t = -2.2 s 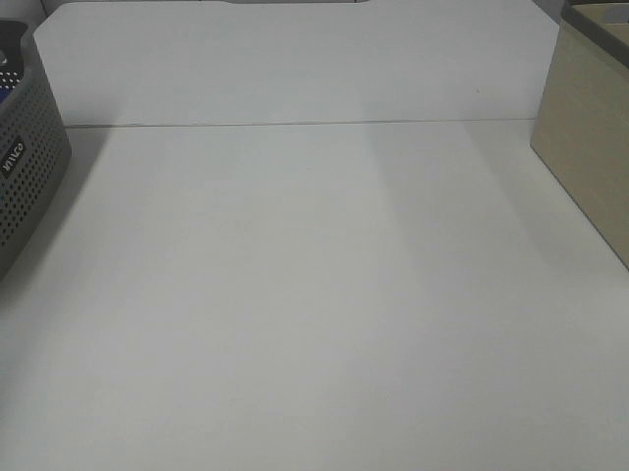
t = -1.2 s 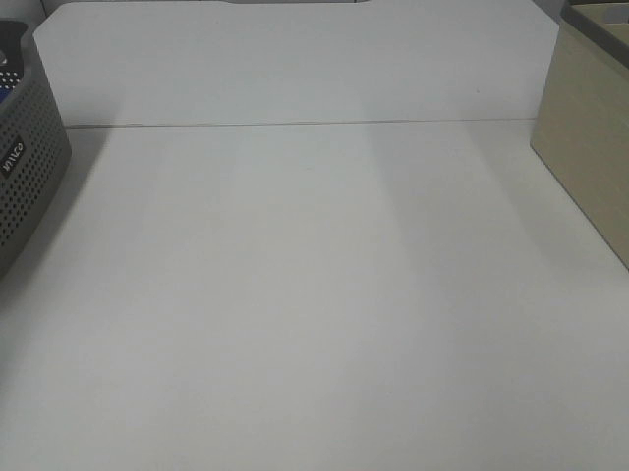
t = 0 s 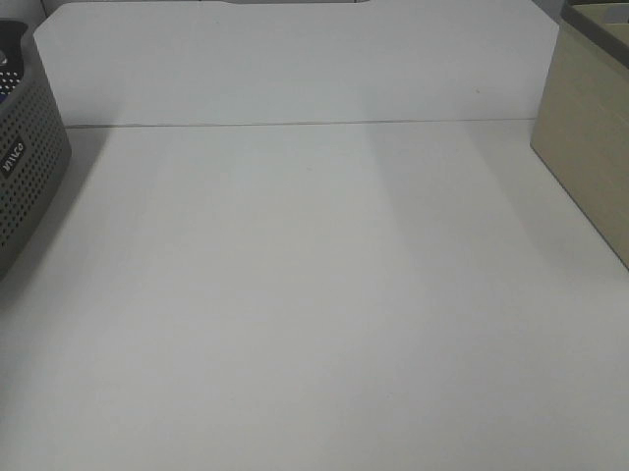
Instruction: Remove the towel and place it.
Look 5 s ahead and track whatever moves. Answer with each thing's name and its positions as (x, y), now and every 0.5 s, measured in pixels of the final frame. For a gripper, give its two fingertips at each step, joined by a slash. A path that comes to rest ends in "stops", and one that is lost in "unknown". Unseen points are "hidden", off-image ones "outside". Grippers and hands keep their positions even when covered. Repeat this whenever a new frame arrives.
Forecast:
blue towel: (2, 97) (7, 74) (12, 71) (43, 70) (69, 67) (73, 66) (77, 65) (74, 65) (66, 66) (65, 66) (82, 64)
right gripper: outside outside outside outside outside outside (166, 49)/(172, 73) (135, 66)/(141, 90) (82, 95)/(89, 118) (66, 88)/(74, 111) (111, 71)/(119, 92)

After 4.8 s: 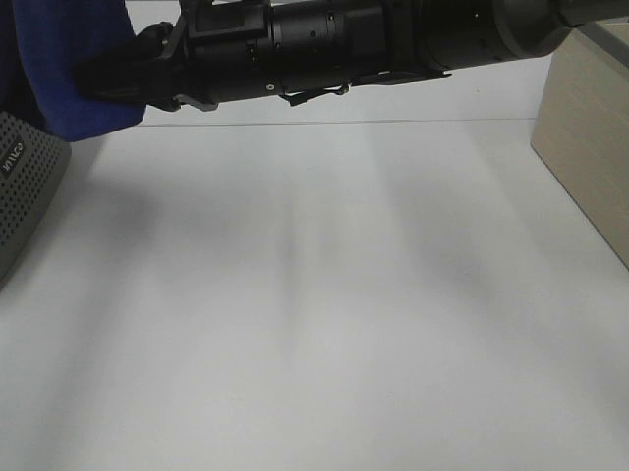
blue towel: (67, 65) (105, 62) (151, 68) (253, 87) (339, 91) (326, 72) (313, 54) (300, 61) (241, 108) (244, 101) (292, 65)
right gripper: (72, 71)/(79, 92) (169, 72)/(179, 91) (228, 73)/(240, 90) outside outside outside outside outside outside outside outside

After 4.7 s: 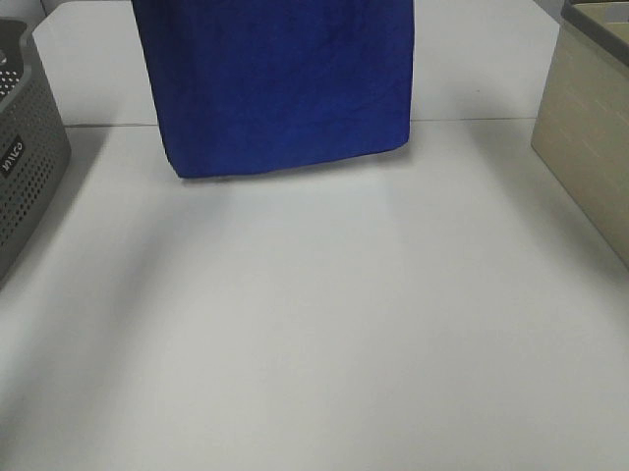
blue towel: (277, 79) (300, 59) (297, 64) (279, 87) (276, 119) (270, 172) (280, 162) (312, 126) (321, 95) (331, 65) (320, 47)
left gripper: outside outside outside outside (83, 84)/(94, 80) (60, 159)/(74, 153) (15, 165)/(30, 157) outside outside outside outside
right gripper: outside outside outside outside (438, 77)/(448, 85) (455, 136)/(467, 147) (486, 135)/(501, 150) outside outside outside outside

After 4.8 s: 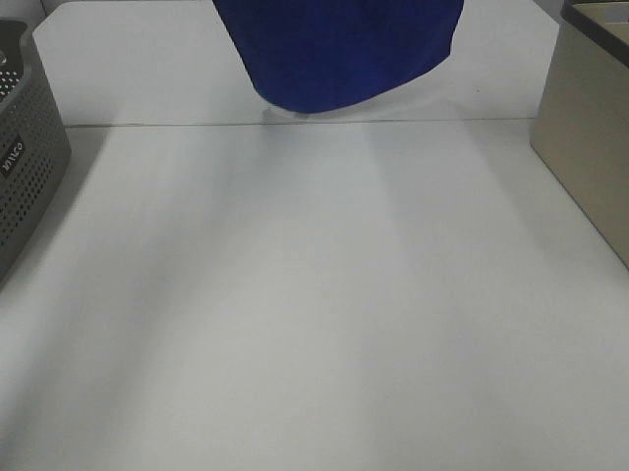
blue towel: (337, 46) (297, 49) (294, 84) (288, 155) (294, 248) (306, 322) (307, 339) stops
left gripper: outside outside (86, 80)/(98, 76) (66, 165)/(79, 159) (34, 314)/(49, 307) (2, 458)/(14, 450) outside (17, 469)/(32, 469) (45, 469)/(66, 469) (17, 469)/(62, 469) (0, 469)/(53, 469)
right gripper: outside outside (446, 43)/(456, 52) (462, 124)/(474, 135) (498, 284)/(514, 298) (530, 420)/(550, 441) (523, 469)/(543, 469) (530, 469)/(548, 469) (526, 469)/(548, 469) (530, 469)/(568, 469) (530, 469)/(587, 469)

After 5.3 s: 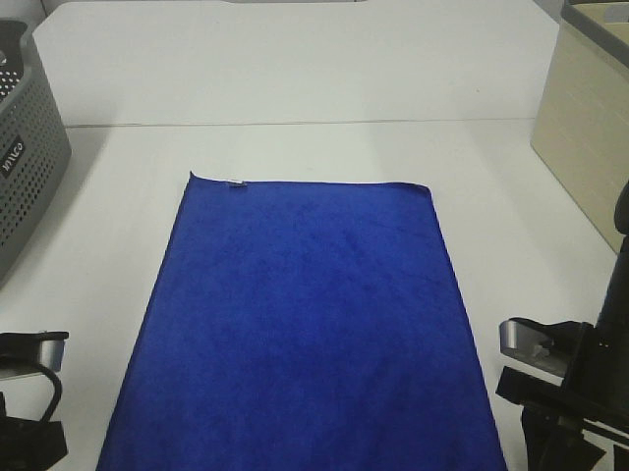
blue towel: (304, 340) (304, 340) (304, 340) (304, 340) (304, 340) (304, 340) (304, 340) (304, 340) (309, 333) (320, 319) (331, 304)
left gripper: (0, 469)/(44, 469) (4, 430)/(74, 428) (61, 224)/(117, 216) (108, 190)/(154, 182) (129, 202)/(170, 193) (146, 206)/(185, 195) (156, 204)/(194, 191) (185, 202)/(217, 191) (204, 184)/(227, 177) (208, 151)/(223, 145) (213, 118)/(220, 114)
right gripper: (526, 469)/(599, 469) (483, 367)/(545, 387) (450, 148)/(500, 163) (451, 130)/(492, 147) (438, 176)/(475, 190) (429, 197)/(464, 212) (412, 194)/(446, 208) (397, 195)/(423, 203) (398, 179)/(416, 184) (404, 144)/(416, 149) (409, 109)/(416, 114)

